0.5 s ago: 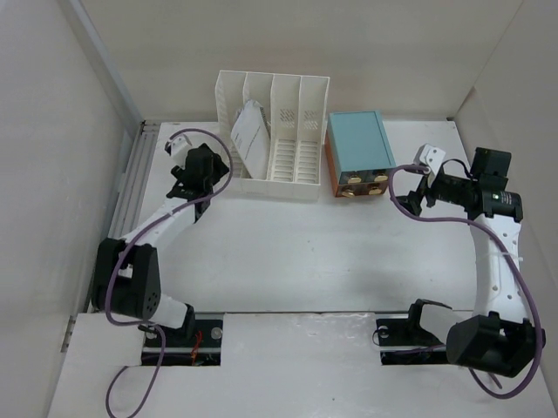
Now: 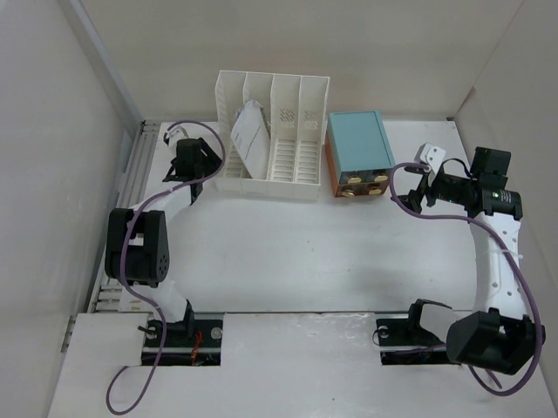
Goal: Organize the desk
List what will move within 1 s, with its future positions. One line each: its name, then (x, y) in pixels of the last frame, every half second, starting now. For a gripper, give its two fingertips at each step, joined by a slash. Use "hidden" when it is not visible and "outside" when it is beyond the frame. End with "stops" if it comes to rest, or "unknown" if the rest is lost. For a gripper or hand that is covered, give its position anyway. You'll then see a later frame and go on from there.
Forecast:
robot's left gripper: (203, 169)/(218, 159) (206, 174)/(224, 163) (226, 152)/(256, 152)
robot's right gripper: (391, 196)/(404, 169) (390, 197)/(405, 168) (399, 177)/(426, 156)

